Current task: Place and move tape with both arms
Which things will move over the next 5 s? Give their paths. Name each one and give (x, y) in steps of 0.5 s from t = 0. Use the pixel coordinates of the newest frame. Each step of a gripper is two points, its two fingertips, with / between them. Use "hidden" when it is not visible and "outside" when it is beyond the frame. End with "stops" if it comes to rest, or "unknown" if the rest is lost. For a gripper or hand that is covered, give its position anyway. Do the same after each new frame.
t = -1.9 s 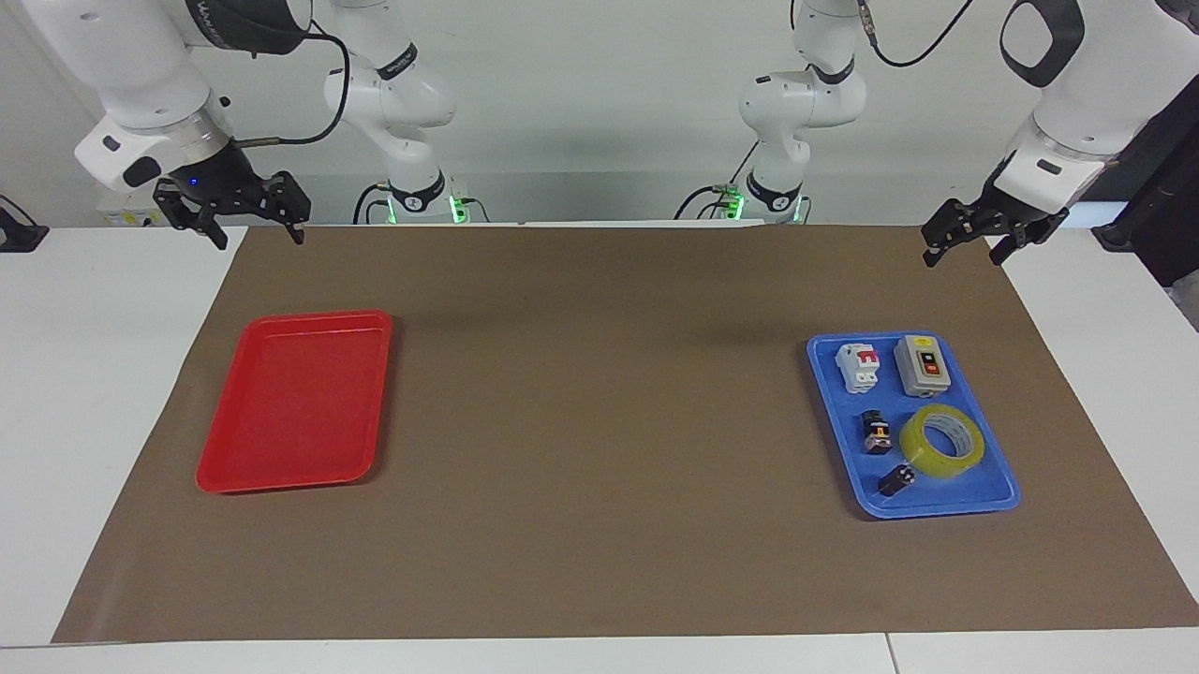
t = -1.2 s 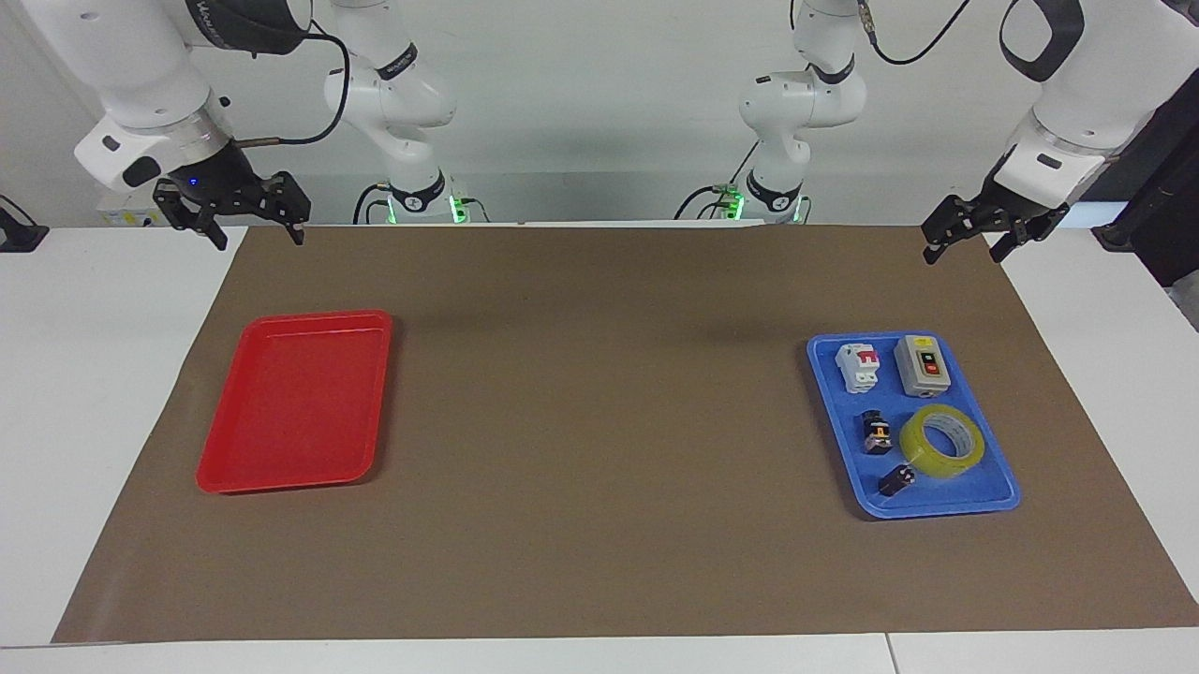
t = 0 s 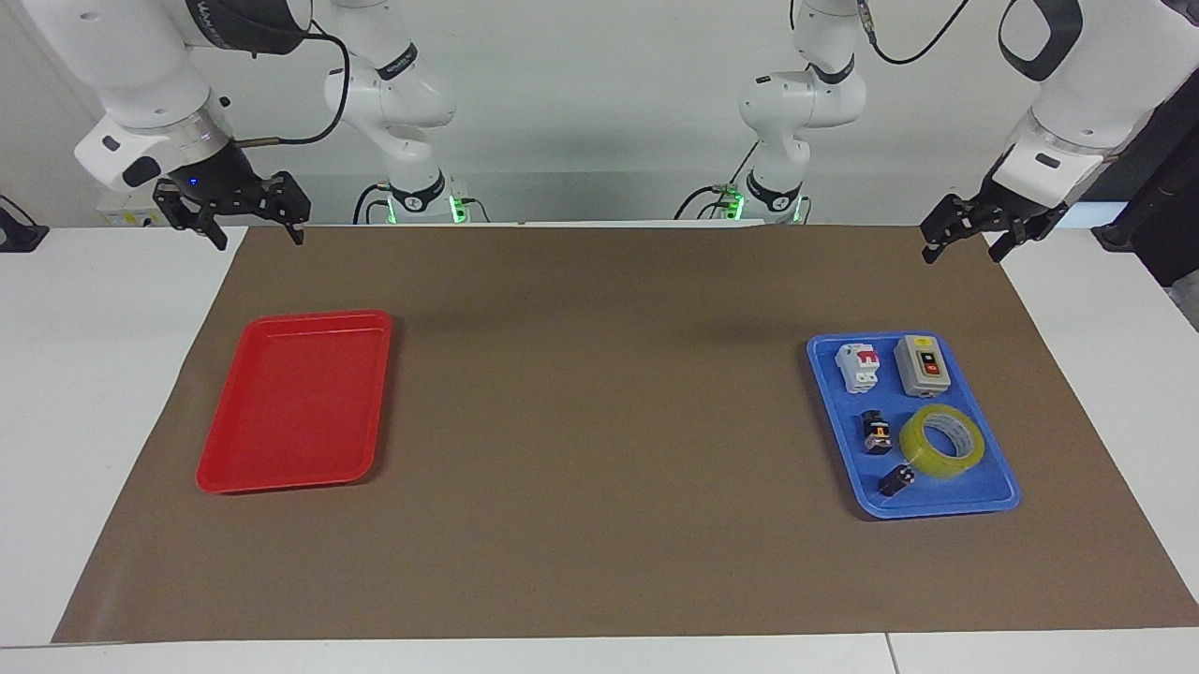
yellow tape roll: (942, 440) (942, 440) (942, 440) (942, 440) (942, 440) (942, 440) (939, 438) (959, 398) (805, 392) (663, 388) (614, 392)
robot's left gripper: (933, 257)/(995, 255) (933, 258)/(995, 255) (941, 312)/(1000, 308) (977, 397)/(1028, 384) (961, 422)/(1000, 401) (944, 436)/(975, 414) (951, 431)/(959, 424) (974, 390)/(984, 385) (835, 386)/(846, 383) (679, 385)/(690, 381) (628, 392)/(639, 389)

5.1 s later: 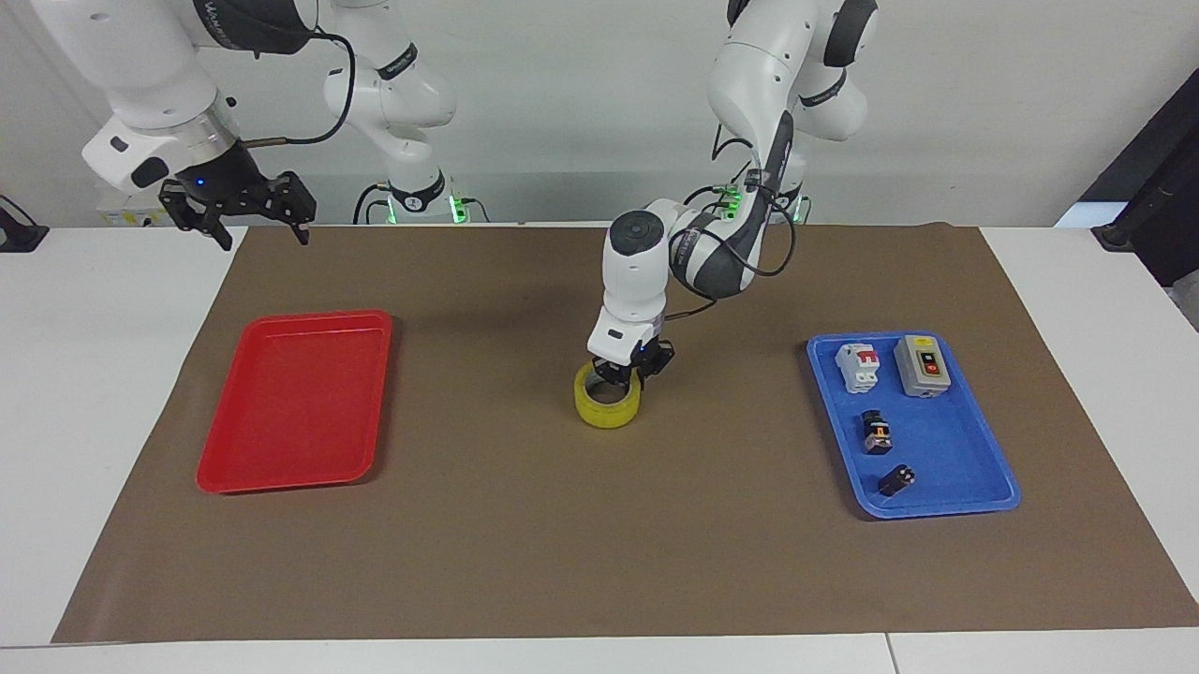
yellow tape roll: (607, 393) (607, 393) (607, 393) (607, 393) (607, 393) (607, 393) (589, 388) (424, 369) (305, 373) (302, 379) (307, 384)
robot's left gripper: (627, 392)/(638, 389) (620, 388)/(659, 379) (731, 351)/(785, 343) (865, 308)/(920, 302) (929, 258)/(988, 254) (921, 253)/(981, 252) stops
robot's right gripper: (230, 245)/(302, 240) (236, 247)/(307, 241) (364, 278)/(431, 270) (531, 367)/(587, 361) (558, 396)/(609, 390) (570, 400)/(595, 397) (559, 393)/(570, 392) (387, 380)/(401, 377) (257, 387)/(270, 382) (267, 398)/(279, 394) (264, 399)/(290, 389)

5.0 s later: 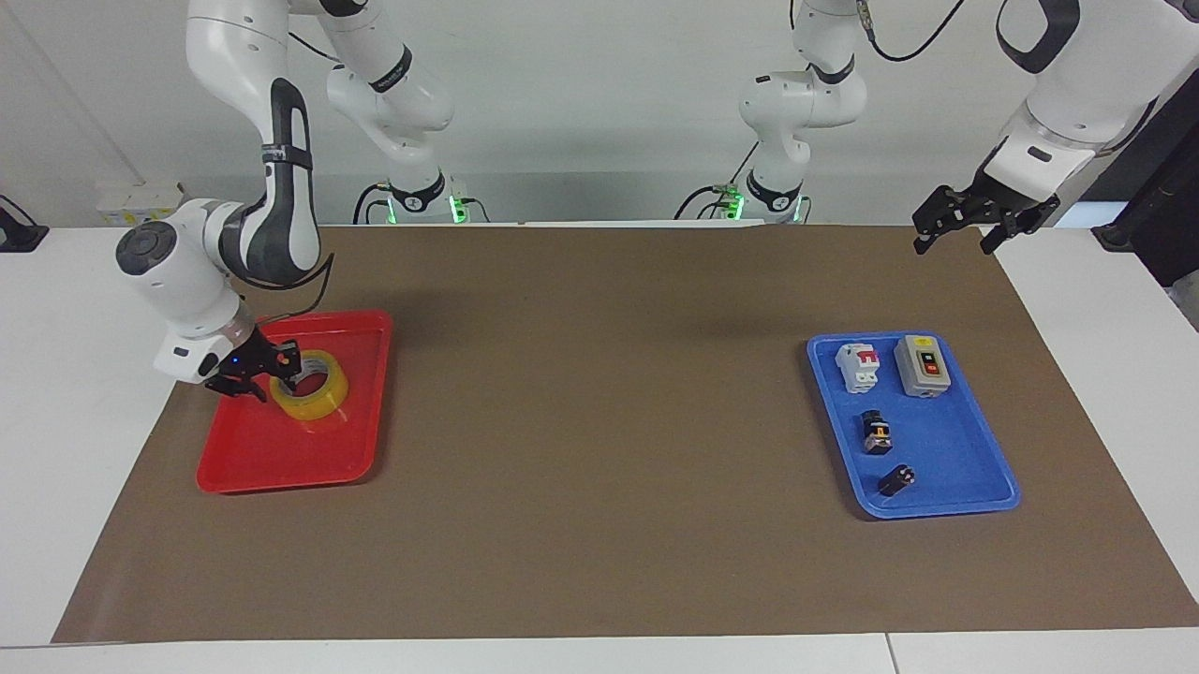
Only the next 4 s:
robot's right gripper: (265, 399)/(289, 389) (216, 370)/(278, 348) (214, 296)/(285, 283) (240, 235)/(309, 227) (250, 225)/(318, 219) (238, 232)/(307, 226) (230, 237)/(299, 231) (217, 237)/(286, 234) (201, 233)/(271, 231)

